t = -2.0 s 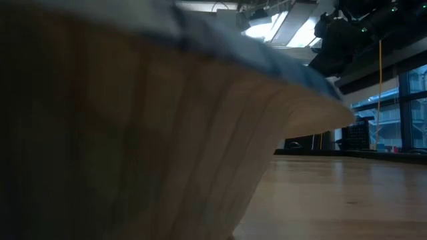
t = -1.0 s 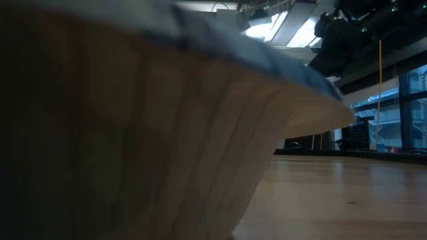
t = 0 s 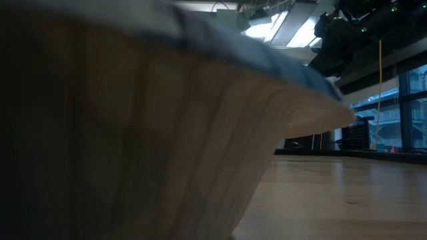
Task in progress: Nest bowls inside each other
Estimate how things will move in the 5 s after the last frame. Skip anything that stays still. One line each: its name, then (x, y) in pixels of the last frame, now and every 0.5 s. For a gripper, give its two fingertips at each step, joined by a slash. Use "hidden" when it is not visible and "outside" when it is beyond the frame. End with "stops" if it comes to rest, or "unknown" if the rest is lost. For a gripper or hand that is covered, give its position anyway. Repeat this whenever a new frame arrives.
left gripper: outside outside outside outside outside (155, 85)/(175, 85) (173, 94)/(196, 94) (170, 87)/(185, 87) (167, 81)/(176, 81) (155, 85)/(168, 85) outside

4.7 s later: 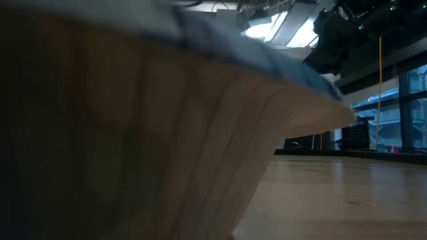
blue-patterned paper bowl: (137, 120) (142, 117) (145, 115) (145, 115) (145, 115) (145, 115) (144, 116) (143, 116) (143, 116) (133, 93) (138, 113)

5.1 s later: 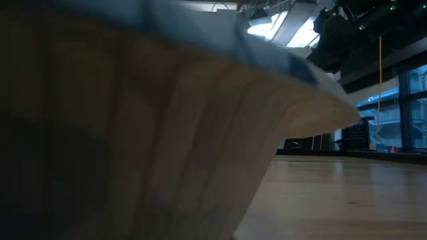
left gripper: outside (130, 90)/(137, 87) (172, 67)/(177, 62) (180, 92)/(185, 88) (177, 113)/(184, 110) (173, 111)/(188, 110) (161, 83)/(178, 80) (133, 82)/(153, 79) (104, 81)/(127, 78) (77, 81)/(104, 77) (77, 90)/(105, 87)

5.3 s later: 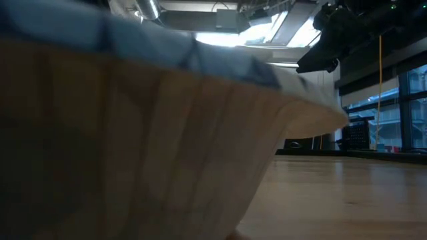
blue-patterned paper bowl: (135, 125) (135, 125) (141, 122) stops
left gripper: (77, 97)/(107, 93) (98, 99)/(128, 96) (125, 105)/(155, 102) (151, 104)/(171, 101) (160, 106)/(174, 103) (163, 110)/(174, 107) (167, 114)/(175, 110) (164, 113)/(175, 110) (156, 96)/(178, 92) (153, 88)/(183, 85) (145, 82)/(183, 79)

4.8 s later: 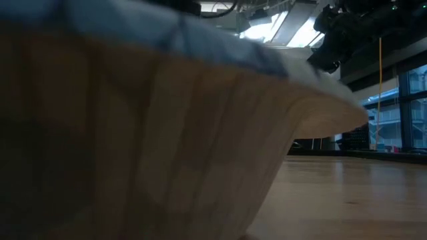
blue-patterned paper bowl: (143, 121) (143, 121) (143, 121) (146, 120) (149, 118) (145, 119) (132, 125) (174, 99) (226, 70) (217, 90) (207, 110)
left gripper: (150, 83)/(187, 80) (133, 80)/(177, 77) (133, 107)/(173, 103) (136, 107)/(166, 103) (138, 107)/(158, 103) (140, 111)/(152, 108) (142, 119)/(153, 115) (157, 94)/(165, 89) (176, 71)/(182, 66) (176, 87)/(182, 83) (176, 104)/(183, 100)

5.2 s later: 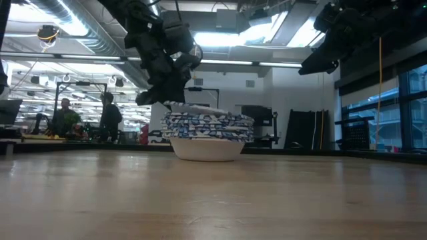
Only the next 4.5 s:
blue-patterned paper bowl: (203, 117) (202, 120) (199, 122) (196, 124) stops
blue-patterned paper bowl: (208, 127) (205, 127) (201, 127) (197, 127) stops
stack of patterned paper bowls: (207, 137) (205, 137) (201, 137) (197, 137) stops
left gripper: (175, 111)/(183, 107) (176, 109)/(187, 109) (177, 107)/(189, 107) (174, 91)/(184, 86) (166, 52)/(175, 48) (137, 4)/(155, 6) (130, 36)/(140, 32) (122, 69)/(127, 61) (121, 79)/(125, 71) (118, 88)/(124, 82)
right gripper: (299, 73)/(301, 65) (299, 73)/(301, 65) (299, 73)/(301, 65) (300, 67)/(302, 59) (304, 50)/(305, 44) (312, 30)/(313, 23) (317, 50)/(312, 42) (320, 73)/(318, 65) (322, 87)/(322, 79) (323, 89)/(322, 81)

